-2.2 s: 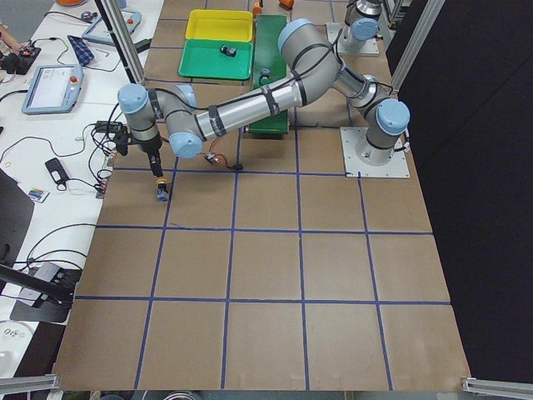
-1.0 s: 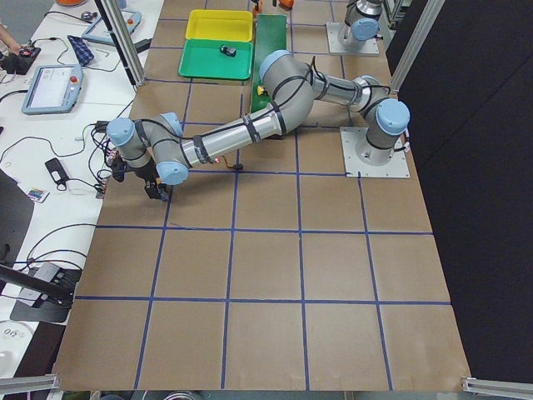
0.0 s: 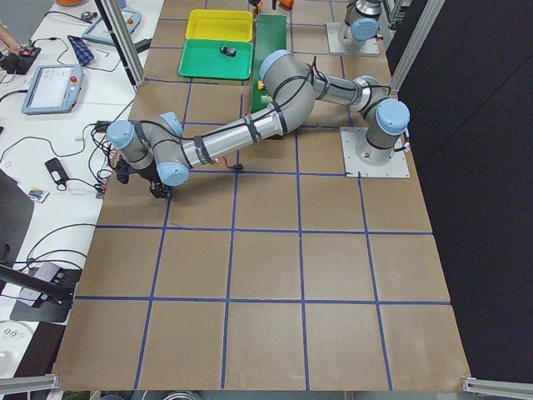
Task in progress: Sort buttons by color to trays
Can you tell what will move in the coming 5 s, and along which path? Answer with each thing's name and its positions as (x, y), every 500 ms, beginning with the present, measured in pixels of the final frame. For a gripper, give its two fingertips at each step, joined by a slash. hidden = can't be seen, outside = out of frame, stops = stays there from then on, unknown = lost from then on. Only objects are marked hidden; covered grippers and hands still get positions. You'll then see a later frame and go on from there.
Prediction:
yellow-capped push button: (164, 190) (165, 190) (166, 190) (166, 190) (167, 190) (167, 190) (167, 190) (167, 190) (169, 185) (170, 180) (183, 142)
green-capped push button: hidden hidden (265, 60) (265, 58) (265, 56) (266, 53) (266, 50) (266, 46) (257, 41) (245, 36) hidden
yellow-capped push button: (265, 85) (265, 82) (265, 80) (265, 77) (265, 75) (266, 73) hidden hidden hidden (266, 62) hidden
robot's left gripper: (166, 196)/(164, 179) (166, 192)/(165, 178) (167, 190)/(166, 179) (166, 186)/(165, 176) (167, 178)/(167, 173) (163, 186)/(166, 171) (163, 196)/(172, 176) (165, 195)/(172, 175) (167, 198)/(174, 179) (169, 192)/(174, 176) (184, 152)/(186, 136)
robot's right gripper: (258, 15)/(274, 11) (261, 21)/(277, 16) (263, 25)/(279, 21) (264, 31)/(280, 27) (261, 39)/(277, 35) (261, 44)/(277, 40) (262, 48)/(277, 43) (262, 51)/(277, 46) (263, 49)/(270, 47) (246, 37)/(253, 36) (225, 37)/(239, 35)

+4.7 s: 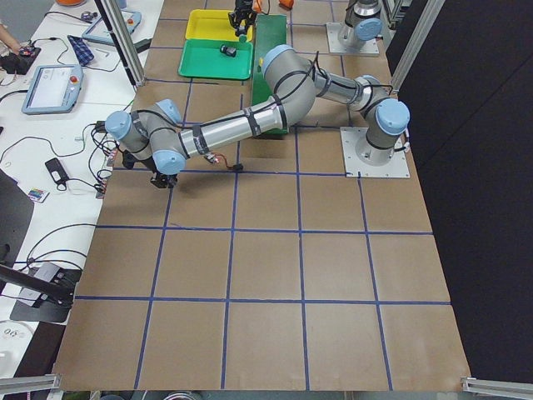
yellow-capped push button: (171, 178) (190, 122) (222, 104) (243, 100) (255, 103) (266, 106) (271, 106) (271, 103) (271, 101) (271, 98) (271, 95)
green-capped push button: (242, 34) hidden hidden hidden hidden (239, 68) stops
yellow-capped push button: (266, 62) hidden hidden hidden hidden hidden hidden (267, 47) (267, 44) (267, 43) hidden
robot's left gripper: (173, 185)/(177, 169) (192, 131)/(193, 115) (225, 106)/(225, 91) (249, 111)/(249, 97) (257, 113)/(257, 100) (262, 114)/(262, 97) (254, 98)/(254, 82) (245, 73)/(245, 55) (242, 69)/(242, 51) (244, 68)/(244, 52) (246, 65)/(246, 48)
robot's right gripper: (238, 37)/(245, 36) (223, 36)/(239, 33) (238, 18)/(249, 11) (253, 11)/(257, 0) (256, 13)/(258, 2) (262, 24)/(265, 12) (267, 38)/(268, 26) (270, 46)/(271, 35) (273, 50)/(274, 39) (272, 47)/(272, 41) (257, 30)/(258, 24)

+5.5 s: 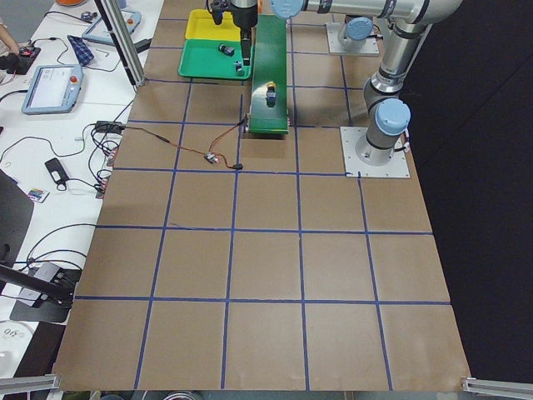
yellow-capped push button: (271, 93) (271, 89) (271, 87) (271, 84) (272, 81) (272, 79) (272, 76) (272, 74) (272, 71) (272, 68) (272, 66)
robot's right gripper: (235, 14)/(237, 8) (236, 9)/outside outside outside outside outside outside outside (259, 1)/outside (258, 5)/(276, 0) (256, 6)/(273, 2)

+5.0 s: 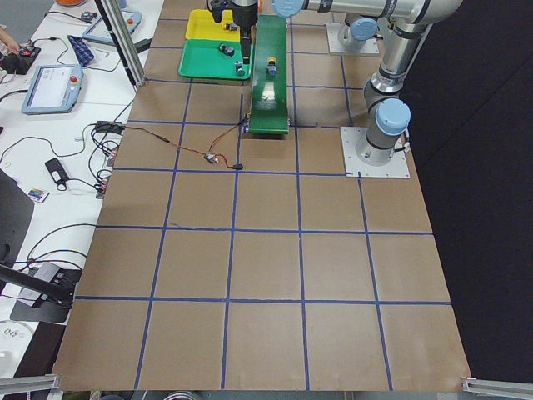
yellow-capped push button: (272, 66) (272, 63) (272, 61) (272, 58) (272, 56) (272, 53) (272, 51) (271, 47) (270, 44) (269, 41) hidden
robot's right gripper: (256, 5)/(274, 2) (256, 14)/(274, 12) (259, 22)/(277, 19) (265, 29)/(283, 26) (269, 36)/(287, 31) (268, 45)/(286, 41) (266, 46)/(284, 43) (264, 48)/(281, 44) (265, 49)/(280, 45) (265, 42)/(272, 41) (253, 28)/(260, 26)

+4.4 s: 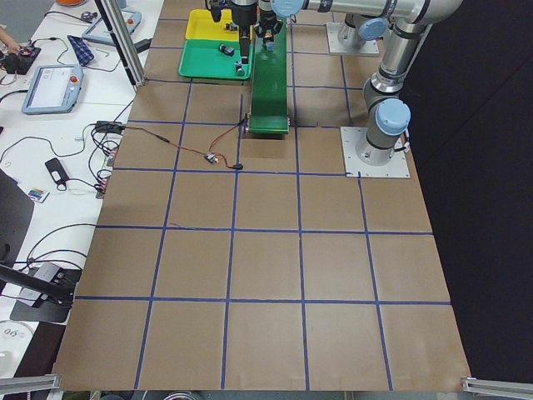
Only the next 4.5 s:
yellow-capped push button: (269, 41) hidden hidden hidden (227, 32) stops
robot's right gripper: (266, 44)/(273, 42) (257, 32)/(264, 30) (239, 16)/(244, 13) (224, 12)/(233, 8) outside outside outside outside (274, 1)/outside outside

